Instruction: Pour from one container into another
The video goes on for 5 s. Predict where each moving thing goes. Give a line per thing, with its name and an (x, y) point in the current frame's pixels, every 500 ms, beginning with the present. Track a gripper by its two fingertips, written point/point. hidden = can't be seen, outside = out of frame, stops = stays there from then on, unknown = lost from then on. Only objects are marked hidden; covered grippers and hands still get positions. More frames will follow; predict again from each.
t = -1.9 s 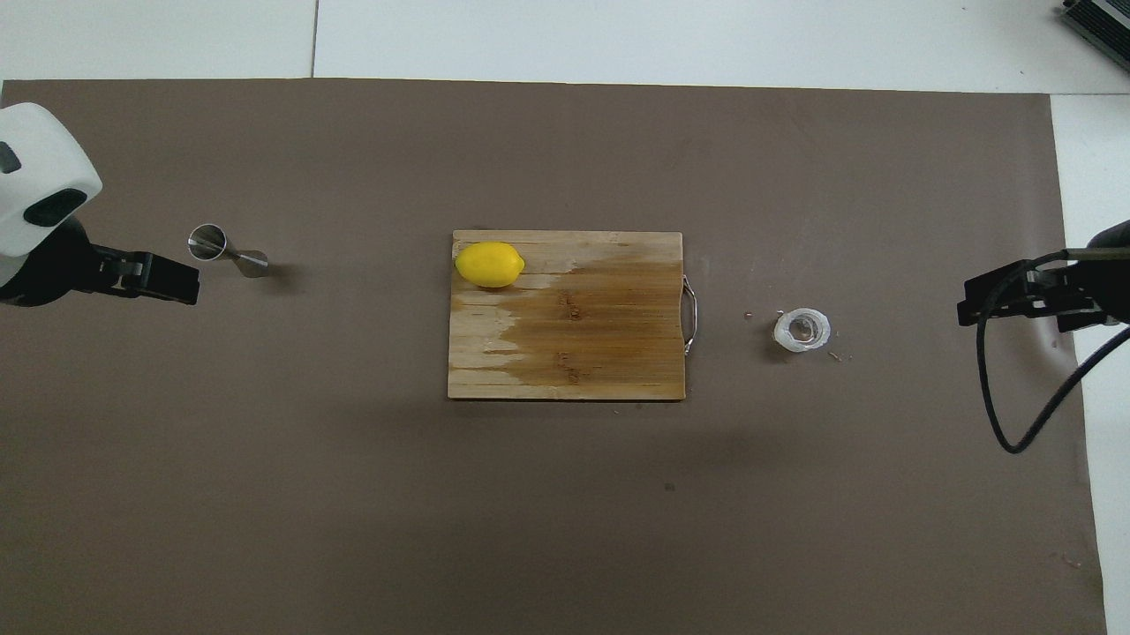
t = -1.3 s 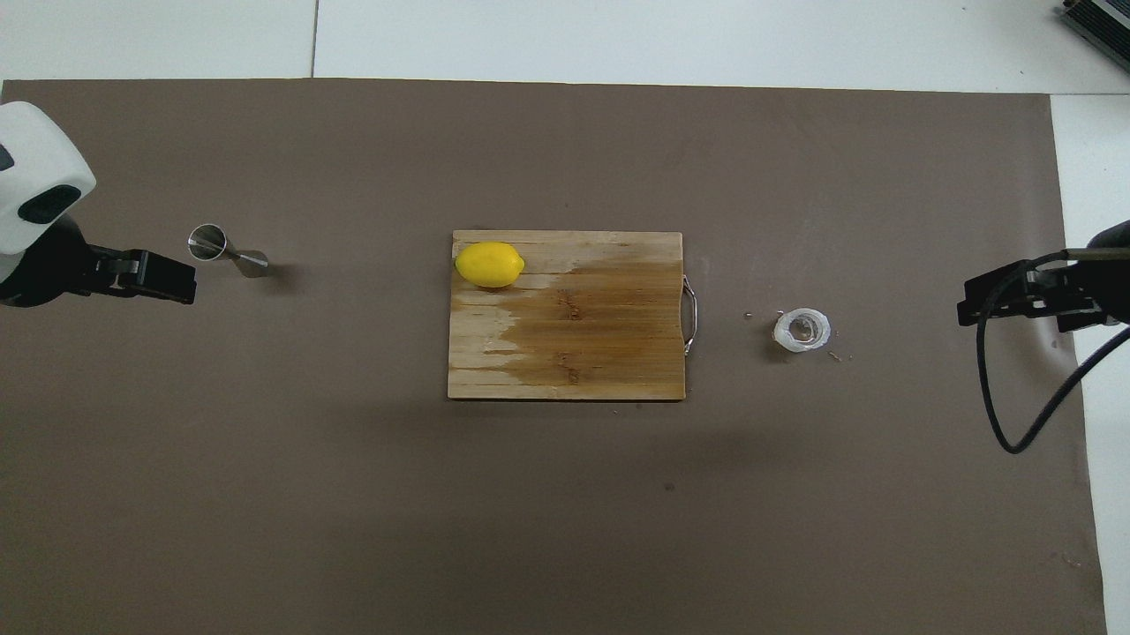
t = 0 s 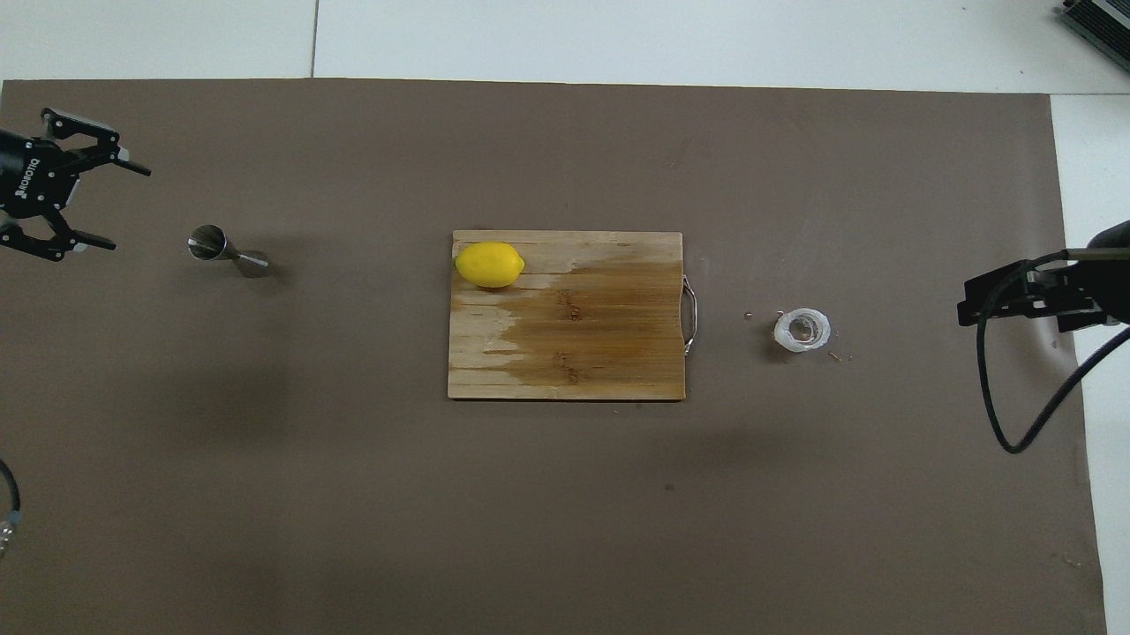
steel jigger: (228, 252) (228, 252) (228, 252) (228, 252) (228, 252) (228, 251) (230, 243) (243, 222) (318, 196) (393, 187) (439, 193)
robot's left gripper: (139, 172)/(106, 239) (118, 173)/(116, 241) (171, 228)/(179, 289) (203, 230)/(221, 287) (215, 223)/(236, 276) (220, 228)/(239, 275) (232, 239)/(238, 253) (246, 216)/(251, 229) (323, 193)/(329, 206) (381, 184)/(388, 195) (439, 191)/(446, 203)

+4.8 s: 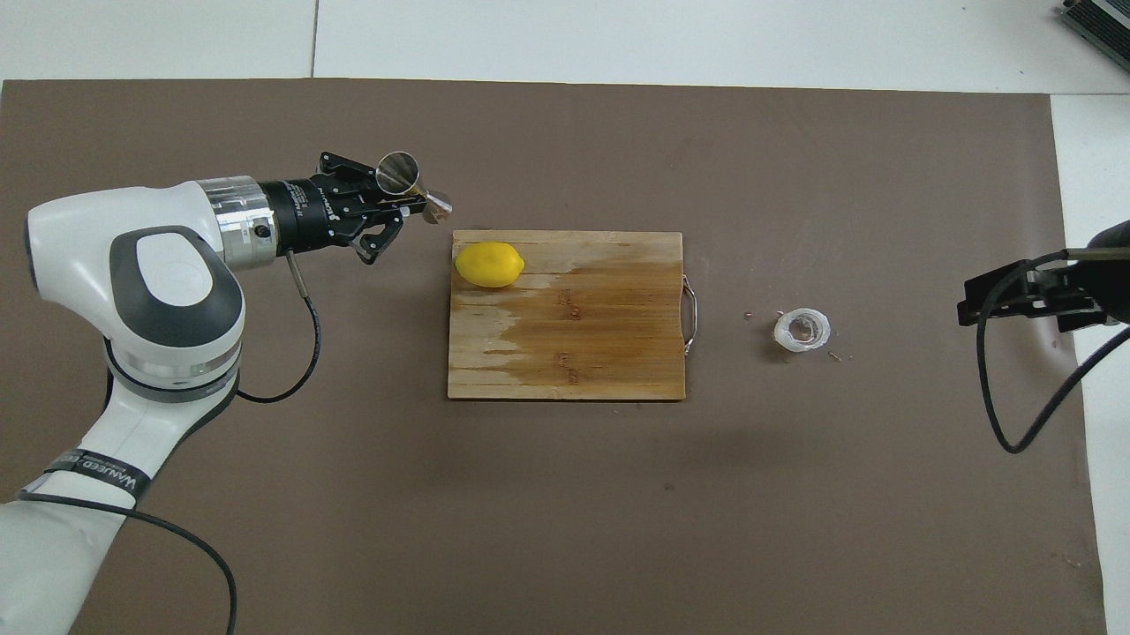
steel jigger: (413, 187) (485, 203) (542, 227) (571, 258) (580, 273) (586, 288) stops
robot's left gripper: (413, 187)/(419, 199) (481, 201)/(487, 213) (539, 225)/(546, 237) (566, 261)/(573, 272) (573, 276)/(580, 286) (578, 284)/(586, 297) (565, 272)/(591, 331) (560, 281)/(570, 347) (545, 297)/(522, 361) (451, 235)/(404, 291) (412, 235)/(344, 267)
robot's right gripper: (1061, 320)/(966, 314) (1061, 320)/(966, 314) (1061, 320)/(966, 314) (1061, 320)/(966, 314) (1061, 320)/(966, 314) (1061, 320)/(966, 314) (1061, 320)/(966, 314) (1061, 320)/(966, 314) (1055, 321)/(963, 331) (1046, 281)/(989, 341) (941, 287)/(931, 359)

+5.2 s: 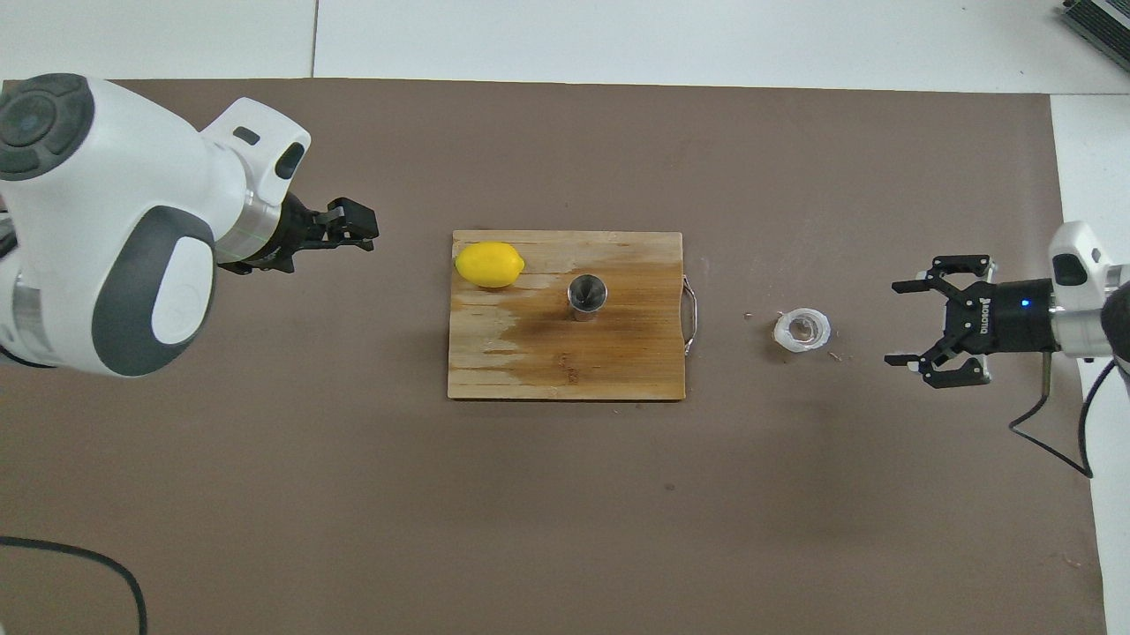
small clear cup: (802, 330) (802, 330) (802, 330) (804, 324) (763, 290) (690, 278) (644, 284) (616, 291) (616, 296) (615, 293) (606, 285)
robot's left gripper: (365, 240)/(293, 261) (251, 278)/(169, 284) (192, 288)/(96, 287) (181, 299)/(83, 299) stops
robot's right gripper: (893, 289)/(887, 356) (827, 305)/(821, 364) (797, 292)/(791, 352) (780, 306)/(778, 336) (744, 277)/(741, 303) (669, 272)/(663, 299) (631, 278)/(623, 305) (626, 283)/(618, 311) (624, 288)/(617, 316) (623, 285)/(616, 312) (611, 271)/(604, 289)

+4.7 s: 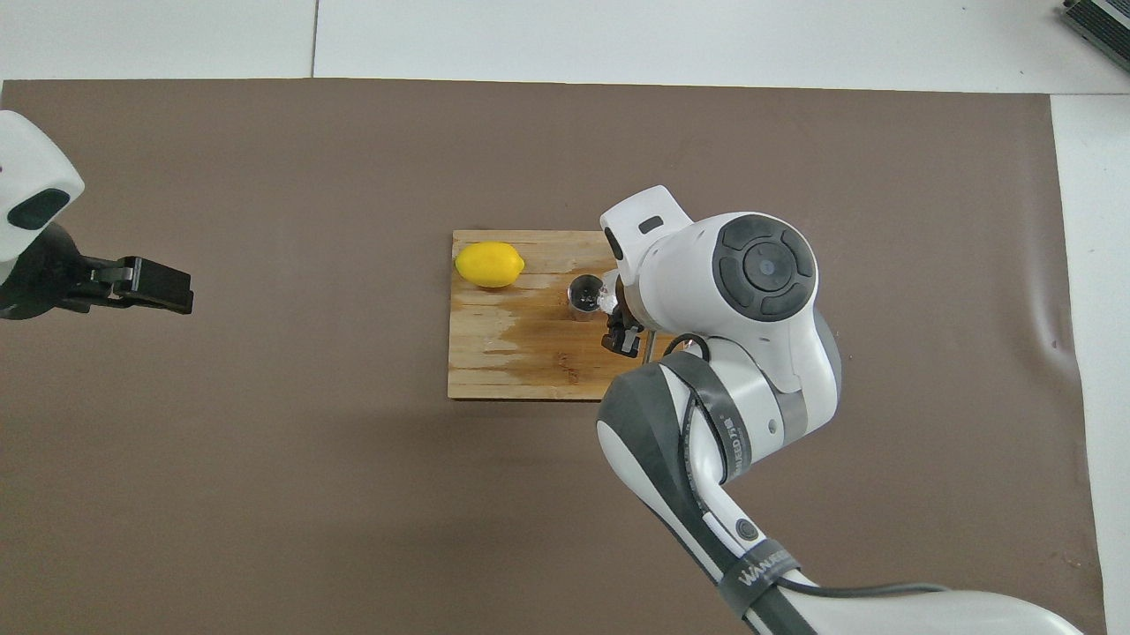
small clear cup: (614, 291) (602, 283) (605, 282) (614, 275) (681, 259) (777, 266) (822, 297) (829, 316) stops
robot's right gripper: (622, 282)/(615, 309) (603, 271)/(596, 288) (600, 277)/(594, 295) (600, 273)/(596, 289) (635, 249)/(631, 264) (756, 258)/(754, 273) (785, 289)/(783, 304) (795, 304)/(794, 318) (816, 278)/(810, 338) (882, 281)/(879, 342) (923, 271)/(906, 331)

